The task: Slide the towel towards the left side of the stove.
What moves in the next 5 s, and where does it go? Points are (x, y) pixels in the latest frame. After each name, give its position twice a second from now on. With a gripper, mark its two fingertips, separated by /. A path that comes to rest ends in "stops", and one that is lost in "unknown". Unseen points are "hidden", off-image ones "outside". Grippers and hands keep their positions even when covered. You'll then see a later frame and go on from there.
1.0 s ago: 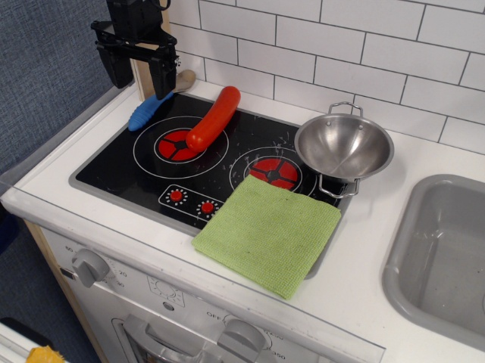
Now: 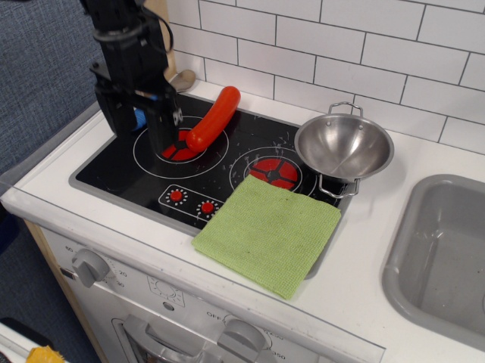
green towel: (268, 234) (268, 234) (268, 234) (267, 233) (265, 227) (237, 202) (179, 184) (179, 184) (179, 184) (179, 184) (171, 183)
red toy sausage: (215, 119) (215, 119) (215, 119) (215, 119) (215, 119) (215, 119) (205, 116) stops
black robot gripper: (124, 136)/(161, 152) (172, 185)/(213, 219) (223, 199)/(264, 234) (247, 194)/(289, 226) (244, 196)/(284, 226) (216, 176)/(255, 202) (153, 153)/(192, 175) (128, 128)/(165, 149) (118, 108)/(158, 132) (136, 139)/(176, 162) (142, 159)/(179, 184)

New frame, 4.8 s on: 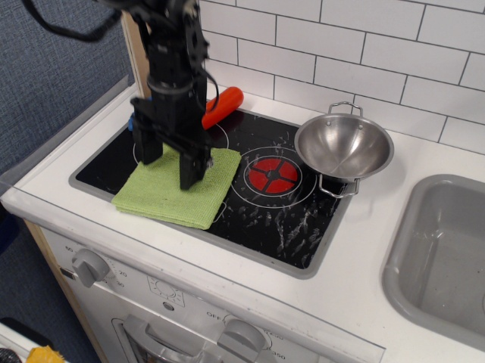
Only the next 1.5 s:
green towel: (179, 184) (159, 181) (139, 178) (119, 175)
black robot gripper: (149, 163)/(187, 188) (130, 153)/(168, 177) (110, 143)/(148, 167) (91, 134)/(128, 156)

